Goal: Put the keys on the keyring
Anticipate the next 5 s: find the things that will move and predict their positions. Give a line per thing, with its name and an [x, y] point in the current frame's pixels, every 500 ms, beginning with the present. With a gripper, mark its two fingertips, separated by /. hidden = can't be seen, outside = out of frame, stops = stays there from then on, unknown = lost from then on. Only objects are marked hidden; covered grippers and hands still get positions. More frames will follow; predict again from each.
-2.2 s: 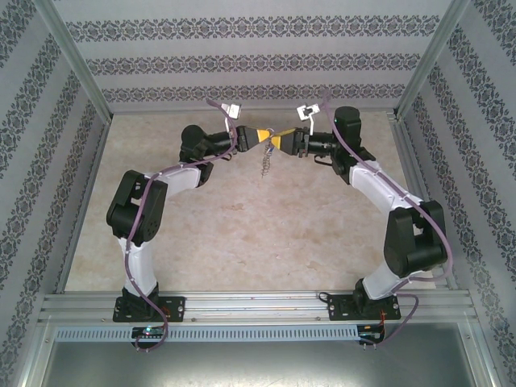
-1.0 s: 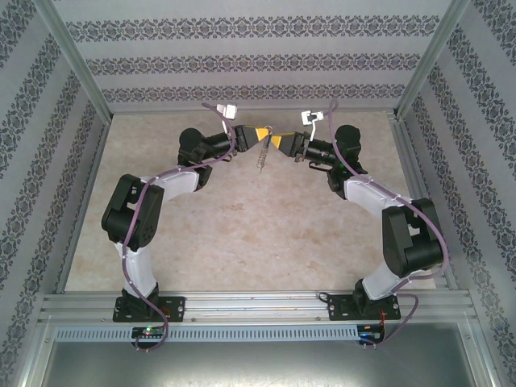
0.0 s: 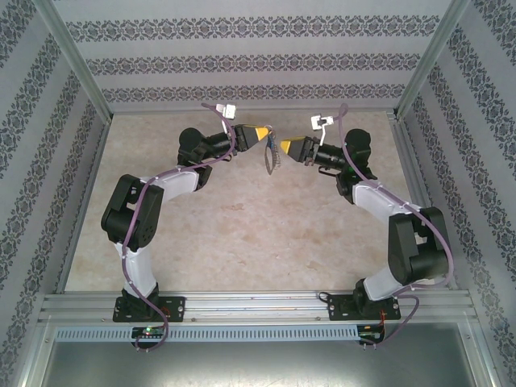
metal keyring with looped holder: [272, 153] [267, 152] [262, 150] [256, 151] [266, 154] [261, 147] [267, 150] [270, 153] [271, 155] [275, 150] [269, 152]
robot's left gripper: [267, 130]/[267, 130] [267, 130]/[267, 130] [268, 131]/[268, 131] [266, 130]/[266, 130] [268, 130]/[268, 130] [267, 127]/[267, 127] [269, 128]/[269, 128] [271, 130]/[271, 130] [270, 129]/[270, 130] [250, 117]/[264, 131] [222, 104]/[247, 115]
robot's right gripper: [280, 144]/[282, 143] [274, 135]/[276, 133] [273, 135]/[273, 135] [269, 137]/[269, 137] [277, 144]/[279, 143] [279, 130]/[283, 128] [274, 129]/[277, 128] [275, 126]/[276, 126] [274, 127]/[274, 127] [280, 128]/[280, 128] [282, 129]/[282, 129]

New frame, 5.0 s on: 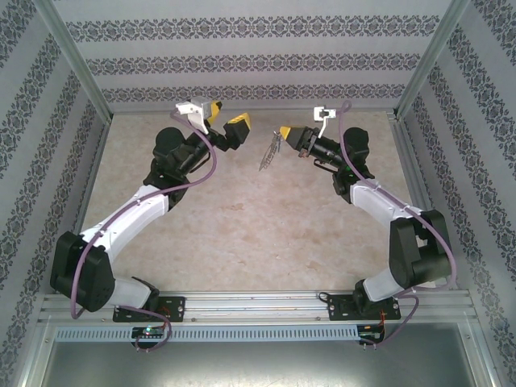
metal keyring with looped holder: [269, 152] [280, 157] [281, 158] [279, 160] [273, 160] [265, 159] stops
key with blue tag: [278, 144] [280, 147] [280, 149] [277, 150] [273, 150] [268, 150] stops
robot's left gripper: [222, 104]/[247, 115] [237, 84]/[261, 105] [242, 90]/[260, 105] [256, 117]/[260, 120] [259, 131]/[261, 132] [262, 134]/[263, 136] [263, 136]/[264, 137] [265, 138]/[265, 138] [265, 140]/[265, 140] [262, 135]/[262, 135] [263, 135]/[264, 135]
robot's right gripper: [282, 129]/[282, 129] [283, 130]/[283, 130] [284, 133]/[284, 133] [282, 134]/[282, 134] [273, 135]/[274, 135] [269, 135]/[269, 135] [268, 136]/[268, 136] [268, 136]/[268, 136] [280, 138]/[283, 137] [274, 156]/[281, 153] [266, 156]/[275, 151]

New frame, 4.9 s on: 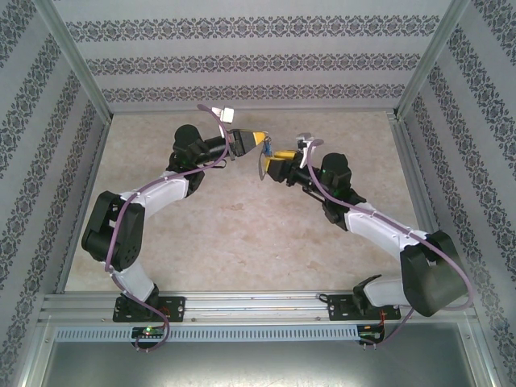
metal keyring with looped holder: [264, 158] [263, 156] [262, 154] [262, 155] [265, 162] [262, 160] [263, 159] [259, 157] [254, 156] [263, 158] [266, 157]
robot's left gripper: [263, 135]/[264, 135] [263, 136]/[263, 136] [263, 136]/[263, 136] [262, 137]/[262, 137] [262, 136]/[262, 136] [256, 136]/[256, 136] [255, 132]/[255, 132] [257, 133]/[257, 133] [257, 134]/[257, 134] [256, 134]/[258, 134] [253, 128]/[257, 130]
robot's right gripper: [266, 159]/[275, 154] [267, 152]/[270, 150] [263, 155]/[264, 155] [258, 156]/[258, 156] [277, 151]/[283, 148] [275, 130]/[279, 129] [265, 126]/[267, 126] [260, 128]/[262, 129] [261, 131]/[262, 131] [267, 132]/[267, 132] [271, 126]/[271, 126]

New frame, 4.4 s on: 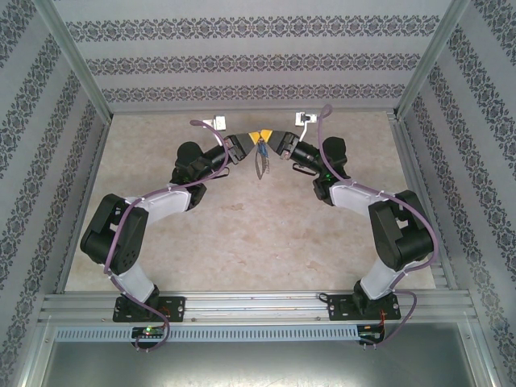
robot's right gripper: [263, 132]/[263, 132] [272, 124]/[272, 124] [269, 131]/[269, 131] [267, 133]/[267, 133] [265, 133]/[266, 133] [266, 132]/[266, 132] [284, 133]/[287, 134] [275, 150]/[281, 149] [268, 147]/[276, 144] [267, 148]/[268, 148] [260, 153]/[261, 153]

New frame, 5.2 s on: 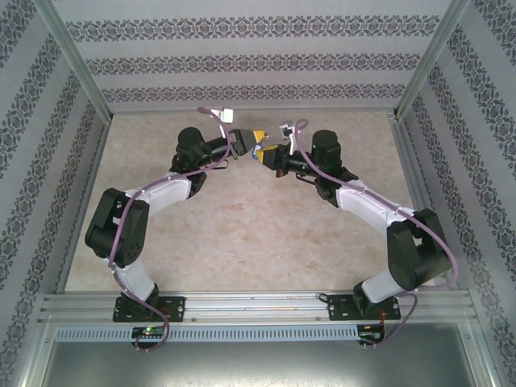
metal keyring with looped holder: [260, 150] [262, 154] [264, 157] [263, 156] [263, 155] [262, 156] [262, 157] [262, 160] [262, 164] [261, 168] [262, 168]
key with blue tag: [257, 151] [260, 150] [263, 149] [264, 148] [264, 148] [263, 148] [262, 148] [264, 150] [267, 154] [270, 157] [271, 157]
robot's left gripper: [263, 133]/[263, 133] [262, 133]/[262, 133] [262, 132]/[262, 132] [262, 132]/[262, 132] [262, 132]/[262, 132] [261, 131]/[261, 131] [261, 130]/[261, 130] [247, 126]/[250, 128] [251, 127]/[255, 130] [263, 140]/[266, 142] [268, 145]/[269, 146]
robot's right gripper: [257, 154]/[257, 153] [263, 155]/[266, 152] [279, 141]/[285, 139] [272, 132]/[275, 132] [266, 133]/[268, 133] [265, 130]/[265, 130] [264, 129]/[265, 129] [273, 125]/[273, 125] [274, 140]/[274, 140] [270, 144]/[270, 143] [270, 143]/[270, 143]

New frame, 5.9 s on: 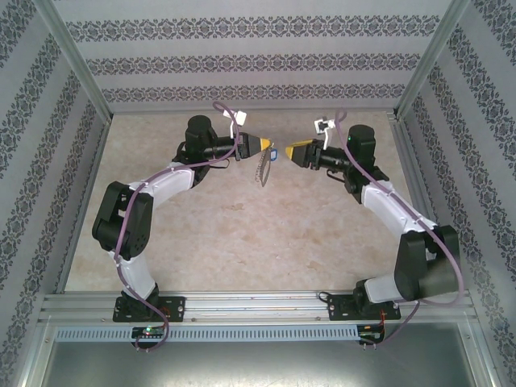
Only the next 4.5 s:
robot's right gripper: [286, 150]/[291, 147] [276, 158]/[282, 154] [271, 153]/[274, 150] [272, 156]/[272, 155] [263, 156]/[264, 156] [267, 152]/[267, 152] [260, 153]/[261, 151] [279, 155]/[283, 152] [276, 139]/[280, 137] [269, 135]/[272, 134]

